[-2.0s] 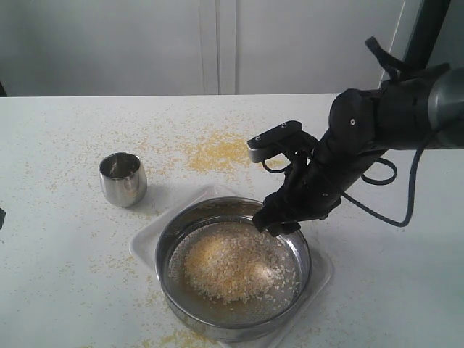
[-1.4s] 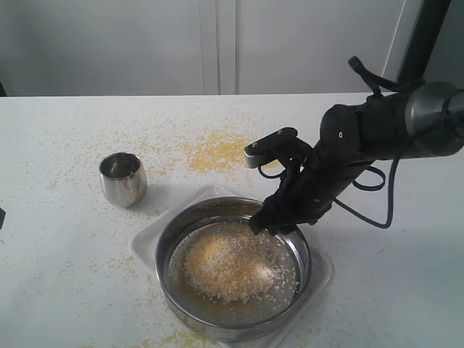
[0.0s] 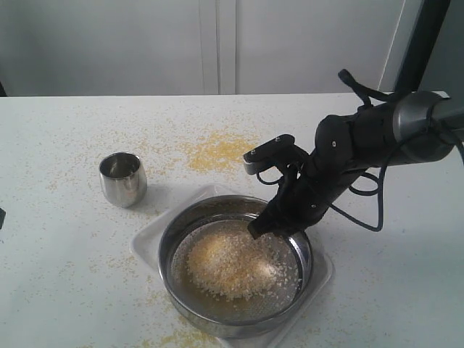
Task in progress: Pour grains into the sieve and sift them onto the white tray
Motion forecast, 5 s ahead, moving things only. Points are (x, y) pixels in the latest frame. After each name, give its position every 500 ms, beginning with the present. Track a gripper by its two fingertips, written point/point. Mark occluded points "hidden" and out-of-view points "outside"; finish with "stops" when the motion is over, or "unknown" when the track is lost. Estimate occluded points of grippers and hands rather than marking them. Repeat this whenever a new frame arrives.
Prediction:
round metal sieve: (236, 265) (230, 262) (229, 257) (230, 251) (231, 246) (236, 245) (240, 241) (242, 239) (239, 238) (237, 231) (235, 234)
robot's right gripper: (272, 235)/(285, 228) (276, 232)/(279, 230) (279, 231)/(281, 230) (271, 215)/(273, 214) (276, 217)/(279, 216) (279, 213)/(281, 212) (290, 215)/(293, 214) (288, 214)/(291, 213) (283, 207)/(285, 206) (284, 202)/(286, 201) (280, 207)/(282, 206)

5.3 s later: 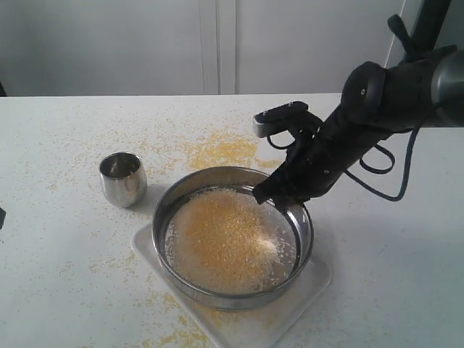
round metal sieve: (233, 237) (239, 243) (240, 238) (242, 240) (241, 241) (239, 242) (237, 243) (237, 231) (239, 224) (241, 242) (235, 232)
robot's right gripper: (276, 203)/(278, 202) (279, 204)/(281, 203) (285, 207)/(287, 206) (283, 202)/(285, 202) (284, 201)/(286, 200) (277, 197)/(279, 196) (280, 196)/(283, 195) (282, 206)/(285, 205) (280, 199)/(282, 198) (284, 202)/(286, 201) (281, 206)/(283, 205)

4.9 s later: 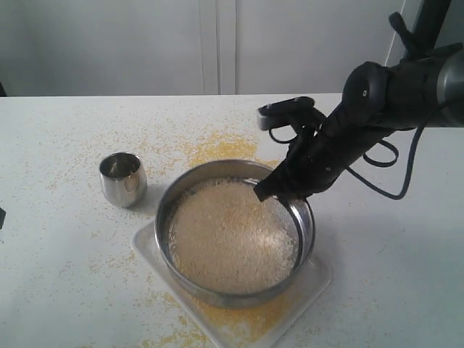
round metal sieve: (235, 233) (233, 228) (230, 244) (233, 230) (232, 232) (236, 234) (231, 241) (231, 236) (236, 255) (225, 253) (227, 251)
robot's right gripper: (279, 201)/(281, 200) (278, 202)/(281, 201) (272, 207)/(274, 205) (275, 207)/(277, 206) (277, 207)/(280, 206) (284, 213)/(286, 212) (268, 204)/(270, 203) (278, 209)/(281, 209) (277, 209)/(279, 208) (277, 209)/(280, 208) (261, 205)/(264, 204)

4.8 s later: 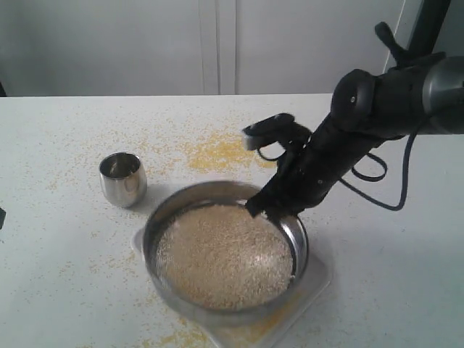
round metal sieve: (225, 253) (230, 248) (227, 249) (223, 259) (222, 273) (223, 254) (225, 235) (228, 233) (232, 236) (224, 258) (220, 256)
robot's right gripper: (267, 218)/(269, 217) (266, 201)/(268, 200) (277, 220)/(279, 218) (267, 200)/(270, 199) (261, 221)/(263, 219) (257, 207)/(259, 206) (263, 217)/(265, 215) (273, 194)/(275, 193) (277, 205)/(280, 204) (266, 212)/(268, 210) (269, 198)/(271, 197)

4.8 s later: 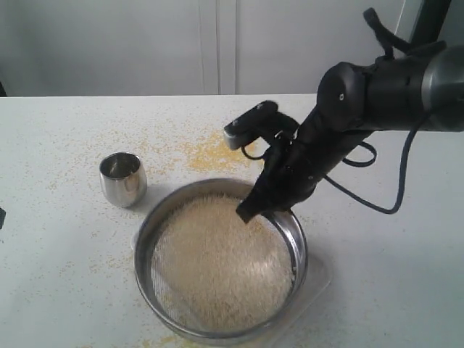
round metal sieve: (220, 262) (218, 246) (216, 231) (214, 231) (247, 195) (282, 165) (310, 161) (308, 161) (302, 164) stops
robot's right gripper: (262, 207)/(265, 206) (266, 195)/(269, 194) (260, 203)/(262, 202) (261, 197)/(264, 196) (268, 189)/(270, 188) (326, 134)/(329, 133) (362, 146)/(365, 145) (353, 153)/(355, 153) (345, 162)/(348, 162) (335, 161)/(355, 160) (343, 138)/(362, 136)

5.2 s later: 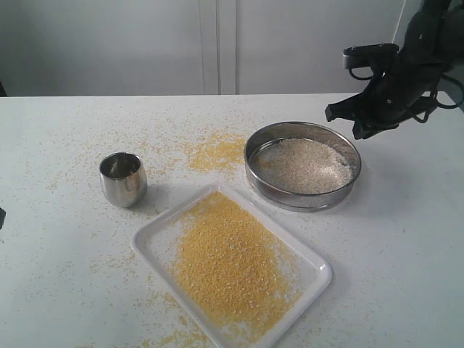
robot's right gripper: (354, 137)/(360, 137) (374, 139)/(374, 139) (398, 147)/(398, 147) (427, 160)/(427, 160) outside outside outside stops

